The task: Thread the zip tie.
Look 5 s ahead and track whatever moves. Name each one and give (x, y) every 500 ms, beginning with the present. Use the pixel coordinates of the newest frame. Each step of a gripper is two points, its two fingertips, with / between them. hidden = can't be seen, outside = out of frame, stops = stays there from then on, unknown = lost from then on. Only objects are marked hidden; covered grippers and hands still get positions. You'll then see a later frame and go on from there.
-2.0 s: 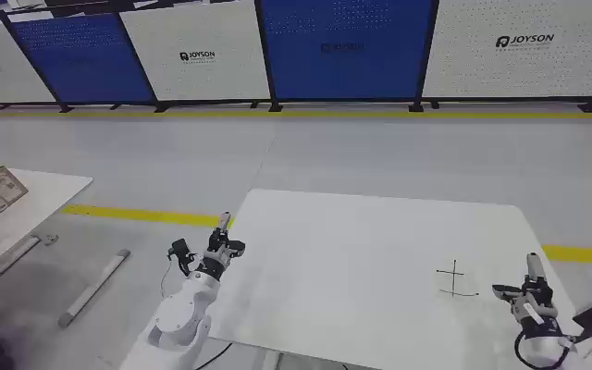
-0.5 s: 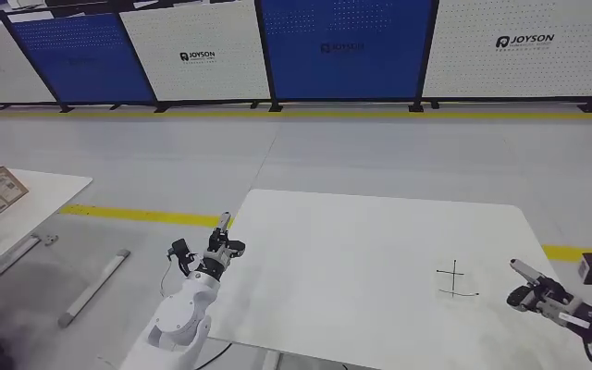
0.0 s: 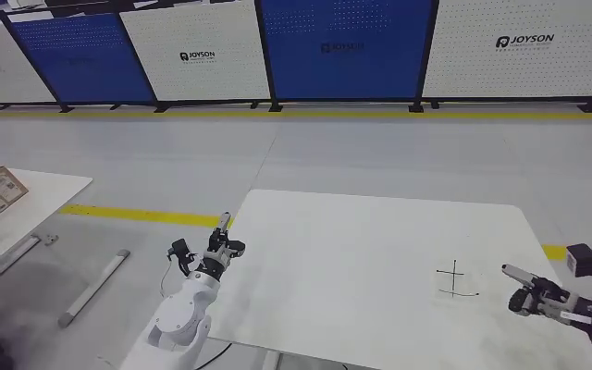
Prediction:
black zip tie: (459, 294) (459, 294) (459, 294) (459, 294) (459, 294) (459, 294) (459, 294) (459, 294) (459, 294) (460, 290) (471, 289)
robot's right gripper: (504, 266)/(510, 299) (483, 265)/(500, 298) (468, 268)/(499, 302) (463, 268)/(499, 302) (456, 273)/(497, 305) (466, 286)/(491, 306) (474, 289)/(490, 301) (472, 290)/(485, 298) (470, 289)/(481, 297) (478, 290)/(478, 290) (491, 289)/(491, 290)

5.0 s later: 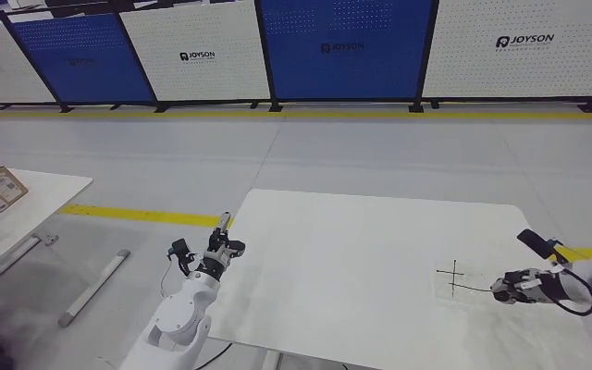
black zip tie: (471, 289) (464, 284) (437, 279) (427, 276) (409, 264) (392, 252) (378, 244) (369, 245) (363, 246) (357, 253) (354, 256)
robot's left gripper: (238, 242)/(226, 211) (238, 242)/(226, 211) (238, 242)/(226, 211) (238, 242)/(226, 211) (238, 242)/(226, 211) (256, 251)/(243, 212) (281, 267)/(272, 225) (307, 283)/(295, 235) (329, 289)/(318, 235) (339, 289)/(322, 233) (345, 294)/(328, 238)
robot's right gripper: (491, 289)/(491, 290) (487, 276)/(487, 277) (459, 279)/(459, 279) (438, 270)/(438, 270) (407, 250)/(407, 250) (402, 245)/(402, 245) (395, 242)/(396, 242) (383, 235)/(383, 235) (374, 242)/(375, 241) (363, 251)/(363, 251) (362, 254)/(362, 253)

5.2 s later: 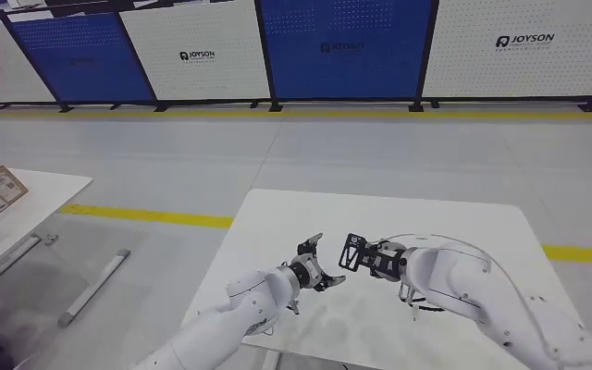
black zip tie: (354, 256) (354, 256) hidden hidden hidden (340, 257) (343, 259) (345, 261) stops
robot's left gripper: (341, 281)/(319, 230) (355, 291)/(337, 237) (358, 274)/(348, 244) (356, 258)/(355, 256) (350, 255)/(350, 254) (341, 253)/(341, 253) (338, 251)/(338, 250) (347, 255)/(347, 255) (345, 254)/(345, 254) (346, 254)/(346, 254) (349, 255)/(350, 255)
robot's right gripper: (362, 254)/(362, 253) (362, 254)/(362, 253) (362, 254)/(362, 253) (362, 254)/(362, 253) (360, 263)/(368, 241) (374, 292)/(402, 255) (370, 288)/(396, 257) (376, 274)/(384, 272) (375, 272)/(383, 276) (371, 270)/(374, 280) (371, 269)/(370, 282)

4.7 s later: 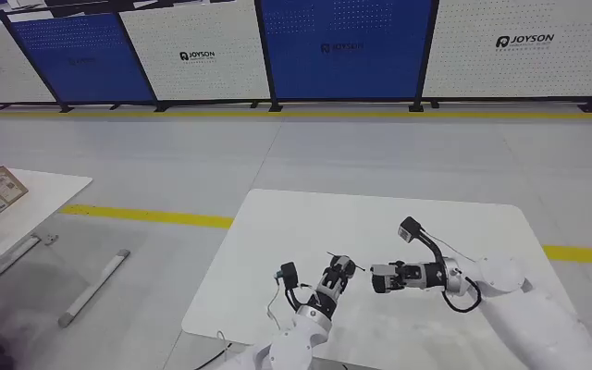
robot's left gripper: (347, 255)/(347, 254) (350, 255)/(350, 255) (350, 256)/(350, 256) (351, 257)/(351, 257) (349, 271)/(353, 248) (346, 275)/(351, 247) (346, 271)/(349, 249) (354, 265)/(354, 263) (353, 263)/(353, 262) (354, 262)/(354, 262) (346, 261)/(346, 261)
robot's right gripper: (373, 269)/(371, 281) (365, 271)/(365, 280) (363, 272)/(363, 277) (364, 274)/(364, 274) (364, 274)/(364, 275) (365, 279)/(365, 279) (365, 279)/(365, 279) (365, 279)/(365, 279) (365, 279)/(365, 279) (365, 279)/(365, 279) (378, 268)/(374, 280)

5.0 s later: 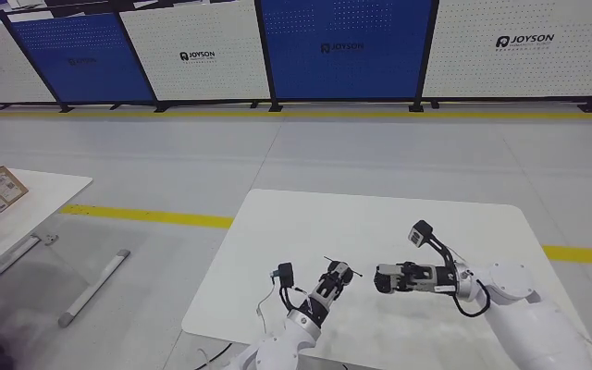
black zip tie: (343, 265) (341, 268) (347, 249) (335, 235) (328, 237) (326, 242) (328, 251) (331, 259) (331, 264) (332, 250) (333, 239)
robot's left gripper: (346, 261)/(346, 261) (343, 264)/(343, 264) (348, 242)/(348, 242) (336, 229)/(336, 228) (319, 216)/(318, 216) (329, 241)/(330, 240) (329, 247)/(329, 246) (333, 255)/(334, 255) (334, 260)/(335, 260) (339, 262)/(339, 262) (336, 231)/(336, 230)
robot's right gripper: (378, 268)/(374, 280) (395, 260)/(386, 279) stops

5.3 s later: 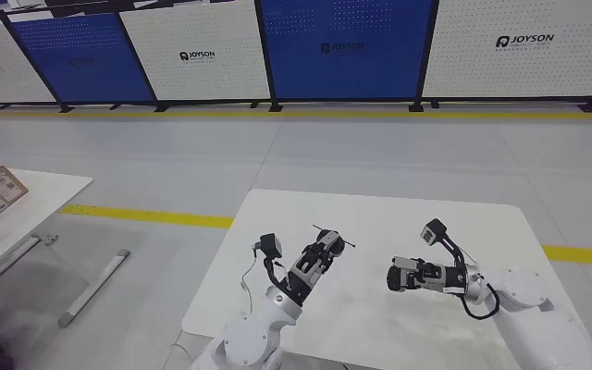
black zip tie: (334, 235) (333, 232) (336, 243) stops
robot's left gripper: (337, 230)/(337, 230) (334, 223)/(334, 223) (339, 242)/(339, 242) stops
robot's right gripper: (395, 260)/(386, 279) (395, 260)/(386, 279) (395, 260)/(386, 279) (410, 255)/(413, 273) (412, 257)/(426, 275) (414, 265)/(440, 278) (419, 265)/(452, 277) (424, 267)/(466, 279) (425, 260)/(472, 279) (436, 267)/(477, 278) (445, 275)/(467, 282)

